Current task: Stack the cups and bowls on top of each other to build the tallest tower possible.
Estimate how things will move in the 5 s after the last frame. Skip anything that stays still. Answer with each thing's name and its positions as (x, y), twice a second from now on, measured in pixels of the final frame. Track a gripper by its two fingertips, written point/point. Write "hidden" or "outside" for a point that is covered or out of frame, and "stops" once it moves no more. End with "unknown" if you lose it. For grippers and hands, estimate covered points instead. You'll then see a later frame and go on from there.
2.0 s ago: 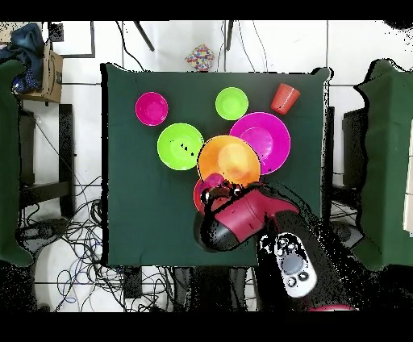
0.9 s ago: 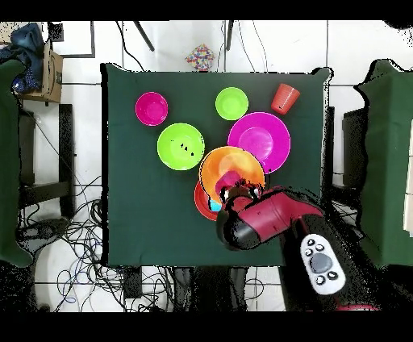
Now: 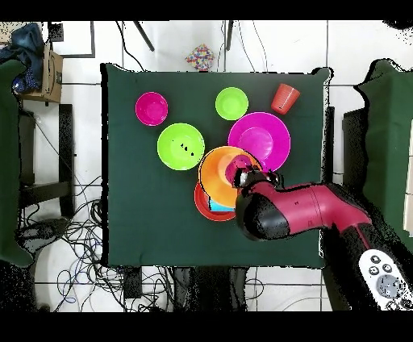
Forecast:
orange bowl: (230, 177) (230, 177) (230, 177) (232, 178) (240, 180) (250, 181) (253, 182) (254, 182) (248, 177) (243, 169) (237, 164)
pink cup: (238, 168) (231, 167) (229, 168) (230, 169) (238, 171) (250, 173) (254, 173) (255, 173) (250, 165) (238, 158) (230, 154)
large magenta bowl: (259, 143) (259, 143) (259, 143) (259, 142) (257, 137) (257, 134) (257, 134) (257, 134) (260, 132) stops
gripper: (253, 165)/(253, 165) (245, 163)/(245, 163) (242, 162)/(242, 162) (241, 167)/(241, 167) (250, 169)/(250, 169) (264, 170)/(264, 170) (266, 170)/(266, 170) (267, 168)/(267, 168) (262, 158)/(262, 158) (249, 150)/(249, 150) (239, 147)/(249, 147)

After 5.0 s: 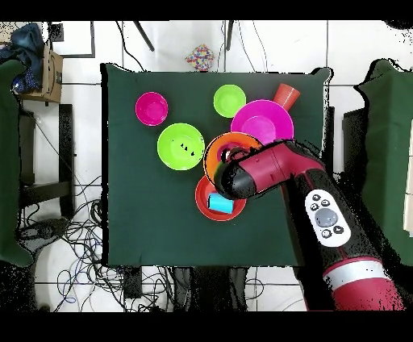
orange bowl: (237, 164) (237, 164) (237, 164) (237, 164) (237, 164) (237, 164) (237, 164) (237, 164) (239, 166) (238, 175) (238, 175)
pink cup: (230, 154) (233, 154) (234, 154) (234, 154) hidden hidden (234, 154) (234, 154) (236, 156) (234, 165) (234, 165)
gripper: (239, 147)/(249, 147) (244, 146)/(257, 148) (248, 152)/(262, 156) (239, 155)/(254, 159) (197, 147)/(214, 148) (158, 139)/(173, 137) (163, 141)/(177, 140) (182, 148)/(195, 148) (191, 152)/(203, 151) (193, 147)/(205, 148) (187, 138)/(201, 140)

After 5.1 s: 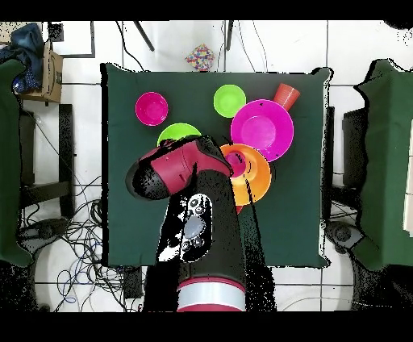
gripper: (187, 137)/(200, 138) (180, 135)/(194, 136) (165, 125)/(179, 128) (161, 126)/(174, 129) (147, 133)/(160, 135) (138, 147)/(151, 148) (138, 155)/(150, 156) (145, 140)/(158, 142) (148, 130)/(161, 132) (142, 134)/(156, 136) (141, 140)/(155, 141)

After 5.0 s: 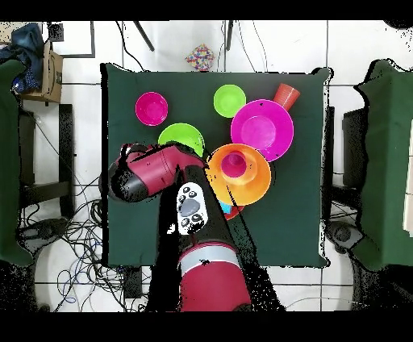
large green bowl: (181, 146) (181, 146) (181, 146) (181, 146) (181, 146) (181, 146) (182, 148) (185, 151) (192, 151) (198, 148) (202, 146)
gripper: (141, 140)/(154, 141) (146, 137)/(160, 139) (154, 139)/(167, 140) (163, 145)/(176, 146) (163, 153)/(175, 154) (160, 157)/(172, 157) (160, 157)/(172, 157) (159, 148)/(171, 147) (168, 151)/(179, 150) (177, 148)/(178, 148) (182, 142)/(182, 142)

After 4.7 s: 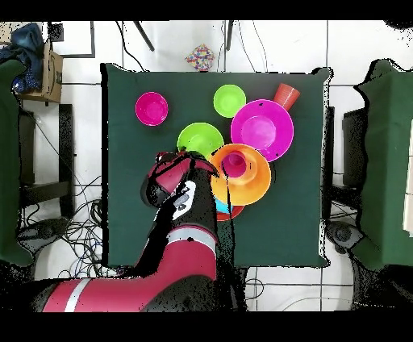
large green bowl: (201, 146) (203, 147) (202, 146) (194, 142) (195, 138) (196, 137) (204, 139) (227, 144) (249, 151) (259, 157) (258, 162)
gripper: (180, 145)/(180, 145) (183, 139)/(183, 139) (181, 136)/(181, 136) (170, 131)/(170, 131) (169, 124)/(169, 124) (173, 121)/(173, 121) (178, 121)/(178, 121) (200, 130)/(200, 130) (221, 139)/(221, 139) (236, 146)/(236, 146) (232, 153)/(232, 153)

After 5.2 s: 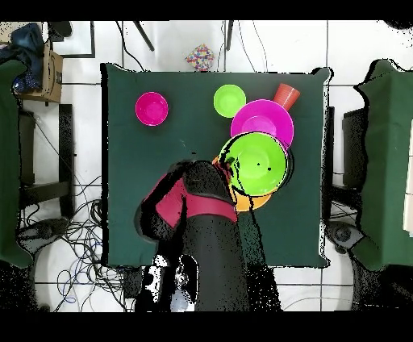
large green bowl: (255, 164) (258, 169) (262, 174) (260, 177) (260, 179) (257, 177) (251, 175) (249, 173) (248, 170) (247, 170) (244, 171)
gripper: (230, 158)/(230, 158) (232, 166)/(232, 166) (237, 170)/(237, 170) (235, 171)/(235, 171) (236, 169)/(236, 169) (231, 166)/(231, 166) (226, 163)/(226, 163) (226, 162)/(226, 162) (225, 159)/(225, 159) stops

